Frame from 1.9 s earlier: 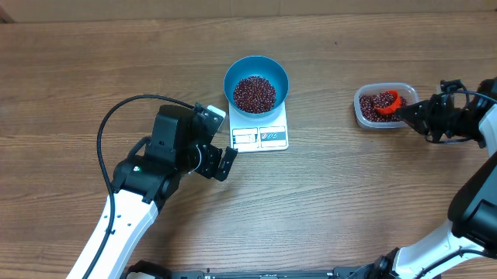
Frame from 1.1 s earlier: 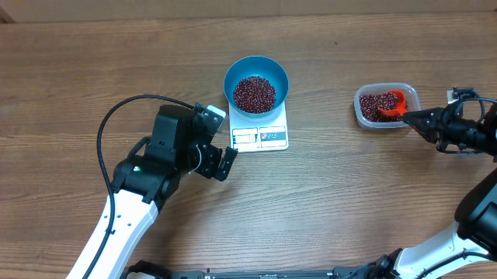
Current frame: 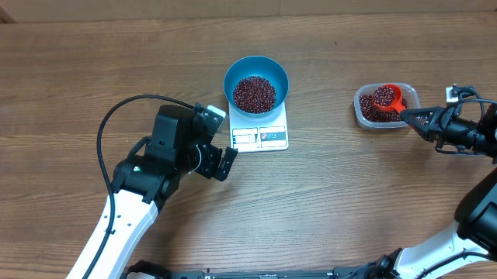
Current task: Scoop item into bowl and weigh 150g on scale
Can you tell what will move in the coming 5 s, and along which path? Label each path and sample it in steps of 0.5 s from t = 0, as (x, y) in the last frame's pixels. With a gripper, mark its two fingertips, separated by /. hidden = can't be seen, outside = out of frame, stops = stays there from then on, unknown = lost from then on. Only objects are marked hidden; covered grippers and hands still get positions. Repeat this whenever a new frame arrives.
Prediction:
orange measuring scoop: (391, 99) (387, 96) (383, 94) (358, 87) (308, 76) (273, 74) (264, 79) (264, 76) (265, 68) (270, 59) (276, 50)
robot's right gripper: (401, 115)/(401, 115) (401, 115)/(401, 115) (400, 113)/(400, 113) (371, 96)/(371, 96) (320, 83)/(320, 83) (283, 87)/(283, 87) (270, 93)/(270, 93) (270, 84)/(270, 84) (274, 86)/(274, 86) (276, 85)/(276, 85) (284, 67)/(284, 67)

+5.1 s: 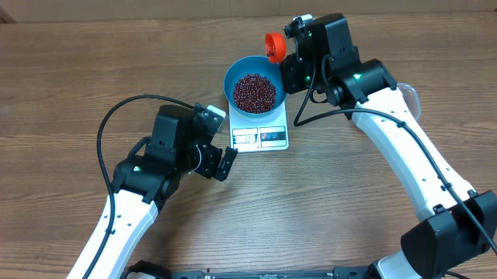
orange measuring scoop: (276, 49) hidden hidden hidden (380, 41) (389, 43) (404, 46) (419, 51) (414, 62) (411, 85) (403, 94)
robot's right gripper: (283, 67)/(283, 67) (271, 74)/(271, 74) (275, 71)/(275, 71) (322, 54)/(322, 54) (373, 59)/(373, 59) (397, 64)/(397, 64) (403, 65)/(403, 65) (419, 68)/(419, 68) (410, 81)/(410, 81) (412, 98)/(412, 98) (404, 107)/(404, 107)

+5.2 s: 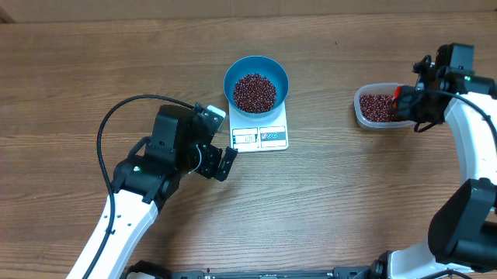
orange measuring scoop: (400, 97) (395, 102) (388, 103) (384, 103) (379, 103) (377, 104) (382, 103) (388, 98) (393, 92) (371, 86) (315, 76)
robot's right gripper: (401, 110)/(401, 110) (394, 117)/(394, 117) (388, 115)/(388, 115) (380, 117)/(380, 117) (375, 117)/(375, 117) (371, 118)/(371, 118) (383, 115)/(383, 115) (397, 114)/(397, 114) (402, 113)/(402, 113) (386, 105)/(386, 105) (326, 91)/(326, 91)

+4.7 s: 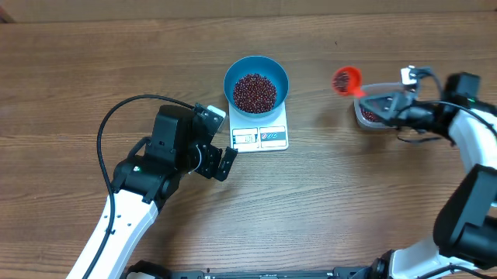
orange measuring scoop: (349, 83) (284, 70) (272, 74) (276, 71) (269, 74) (271, 70) (273, 66) (275, 59) (273, 52) (266, 50) (291, 41)
robot's right gripper: (360, 102)/(360, 102) (298, 85)/(298, 85) (280, 90)/(280, 90) (283, 87)/(283, 87) (276, 91)/(276, 91) (280, 86)/(280, 86) (281, 84)/(281, 84) (282, 84)/(282, 84) (284, 75)/(284, 75) (278, 77)/(278, 77) (296, 68)/(296, 68)

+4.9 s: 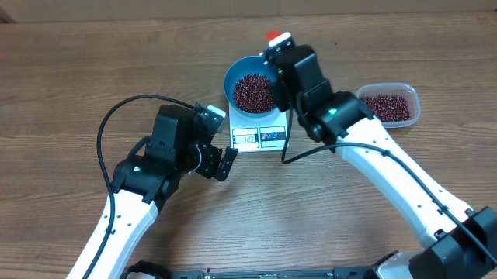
orange measuring scoop: (276, 43) (351, 40) (407, 67) (399, 81) (401, 85) (402, 85) (402, 85) (402, 86) hidden hidden hidden
robot's right gripper: (288, 71)/(288, 71) (360, 66)/(360, 66) (400, 93)/(400, 93) (396, 103)/(396, 103) (396, 106)/(396, 106) (397, 106)/(397, 106) (397, 106)/(397, 106) (397, 107)/(397, 107) (398, 108)/(398, 108) (399, 111)/(399, 111) (390, 126)/(390, 126)

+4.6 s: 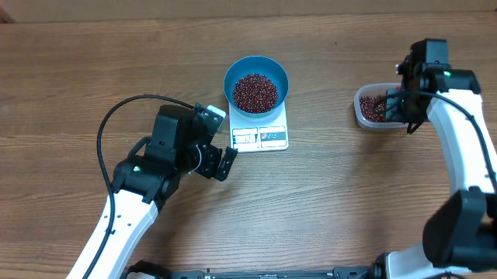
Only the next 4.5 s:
orange measuring scoop: hidden hidden hidden (377, 108) (378, 106) (374, 99) (370, 92) (349, 86) (303, 78) (270, 72)
robot's right gripper: (398, 114)/(398, 114) (387, 125)/(387, 125) (369, 124)/(369, 124) (379, 117)/(379, 117) (384, 118)/(384, 118) (399, 120)/(399, 120) (393, 118)/(393, 118) (353, 91)/(353, 91) (296, 82)/(296, 82) (276, 87)/(276, 87)

